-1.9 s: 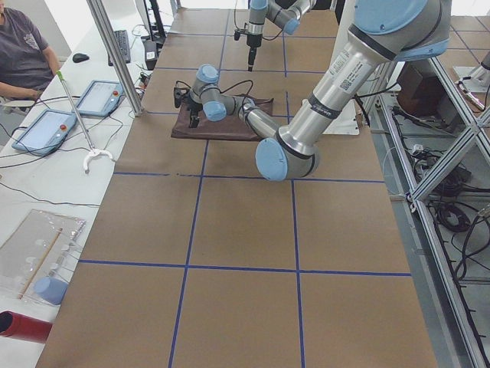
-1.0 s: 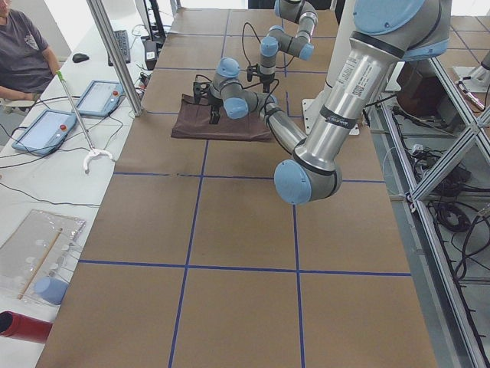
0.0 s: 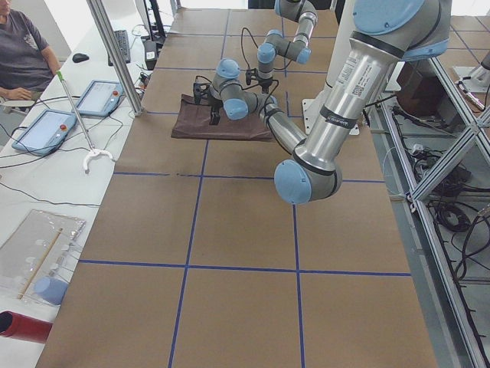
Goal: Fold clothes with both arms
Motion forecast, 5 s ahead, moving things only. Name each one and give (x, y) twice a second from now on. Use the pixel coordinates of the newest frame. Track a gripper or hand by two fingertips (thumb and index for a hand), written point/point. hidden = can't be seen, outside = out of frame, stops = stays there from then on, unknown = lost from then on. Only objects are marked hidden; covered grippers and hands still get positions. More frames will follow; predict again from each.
human hand on the left: (31, 92)/(33, 97) (27, 84)/(31, 89) (33, 82)/(37, 87) (41, 81)/(45, 85) (50, 80)/(52, 83) (51, 79)/(54, 81) (52, 77)/(55, 80) (53, 76)/(56, 78) (53, 77)/(56, 79) (54, 75)/(57, 78) (51, 80)/(53, 83)
robot's right gripper: (265, 104)/(265, 92) (264, 102)/(265, 90) (261, 98)/(262, 86) (261, 91)/(262, 79) (249, 86)/(250, 75) (232, 97)/(233, 85) (228, 101)/(230, 89) (223, 94)/(224, 82) (217, 85)/(218, 74) (211, 88)/(212, 77) (198, 97)/(199, 85)

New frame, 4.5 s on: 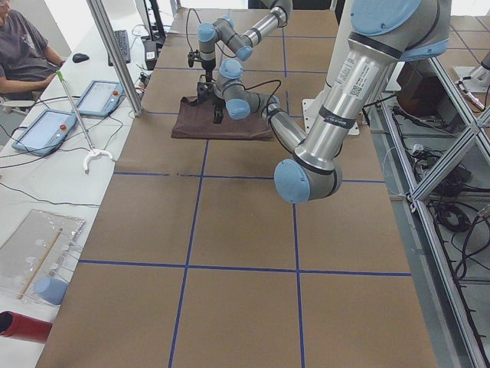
dark brown cloth: (223, 119) (223, 119) (223, 119) (220, 116) (214, 110) stops
human hand on the left: (54, 75)/(57, 77) (51, 80)/(53, 83) (49, 85)/(49, 89) (47, 87)/(47, 92) (46, 87)/(47, 92) (46, 87)/(47, 92) (46, 86)/(47, 91) (47, 86)/(47, 91) (47, 86)/(47, 90) (47, 86)/(47, 90) (37, 87)/(38, 93)
robot's left gripper: (215, 123)/(214, 106) (211, 123)/(212, 106) (207, 123)/(208, 105) (207, 122)/(208, 104) (207, 121)/(208, 103) (208, 119)/(208, 102) (216, 120)/(216, 103) (245, 124)/(239, 108) (249, 131)/(243, 116) (251, 134)/(244, 120) (255, 134)/(249, 121)
robot's right gripper: (210, 89)/(211, 78) (197, 97)/(198, 86) (196, 104)/(196, 92) (193, 103)/(193, 91) (180, 85)/(182, 73) (177, 76)/(177, 64) (183, 78)/(184, 67) (200, 76)/(203, 69) (203, 75)/(208, 69) stops

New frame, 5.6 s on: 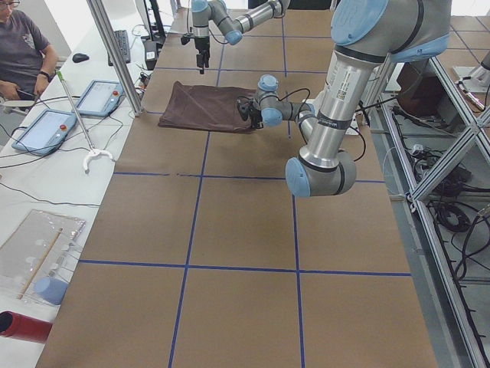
human hand on the left: (19, 89)/(18, 99) (26, 92)/(25, 100) (32, 96)/(32, 101) (37, 96)/(37, 100) (41, 92)/(41, 97) (45, 88)/(45, 94) stops
robot's left gripper: (253, 128)/(252, 127) (253, 120)/(253, 120) (254, 117)/(254, 117) (255, 118)/(255, 118) (255, 117)/(255, 117) (256, 115)/(255, 115) stops
robot's right gripper: (203, 74)/(207, 68) (209, 72)/(214, 67) (236, 80)/(243, 75) (249, 93)/(258, 86) (255, 97)/(263, 89) (254, 97)/(261, 89) (253, 98)/(261, 90) (254, 98)/(260, 91) (254, 98)/(259, 94) (254, 97)/(255, 97) (254, 97)/(254, 96)

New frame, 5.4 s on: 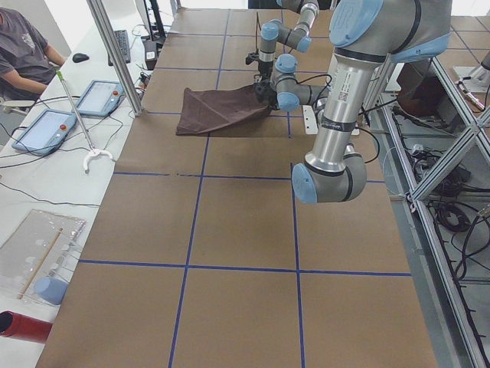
dark brown cloth: (224, 110) (226, 113) (229, 117) stops
robot's left gripper: (271, 107)/(271, 107) (296, 103)/(296, 103) (281, 104)/(281, 103) (235, 111)/(235, 111) (193, 132)/(192, 123) (189, 135)/(188, 120) (197, 135)/(197, 119) stops
robot's right gripper: (263, 94)/(263, 93) (276, 91)/(276, 91) (258, 89)/(259, 88) (230, 92)/(230, 92) (200, 92)/(203, 88) (190, 83)/(196, 75) (196, 80)/(203, 71) (202, 92)/(211, 83) (208, 101)/(218, 94) (208, 103)/(215, 98) (209, 102)/(212, 100)

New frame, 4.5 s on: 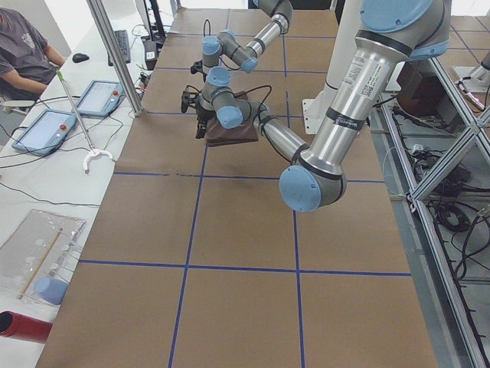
robot's left gripper: (198, 138)/(199, 121) (197, 138)/(199, 121) (197, 138)/(199, 121) (197, 138)/(198, 121) (197, 137)/(198, 121) (197, 137)/(198, 120) (197, 137)/(198, 120) (197, 137)/(198, 121) (196, 137)/(198, 121) (186, 140)/(189, 123) (161, 170)/(173, 154)
robot's right gripper: (208, 103)/(214, 98) (209, 102)/(211, 100) (206, 96)/(206, 96) (204, 94)/(205, 94) (205, 102)/(215, 96) (209, 105)/(219, 99) (211, 101)/(211, 101) (208, 98)/(208, 98) (203, 93)/(206, 92) (186, 64)/(195, 56) (199, 29)/(202, 21)

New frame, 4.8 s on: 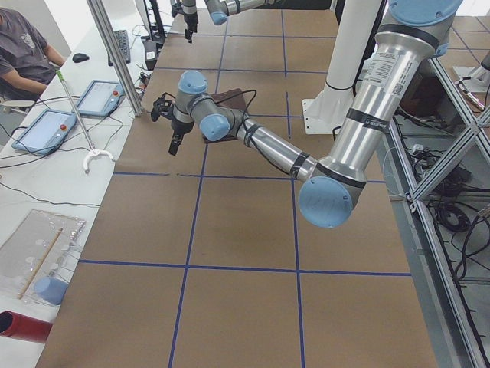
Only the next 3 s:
robot's left gripper: (171, 155)/(179, 138) (156, 201)/(174, 185) (178, 249)/(195, 228) (191, 268)/(205, 244) (188, 269)/(202, 244) (188, 270)/(201, 245) (190, 273)/(203, 247)
robot's right gripper: (192, 42)/(197, 32) (215, 14)/(215, 7) (236, 11)/(236, 5) (239, 11)/(239, 6) (242, 11)/(243, 6) stops

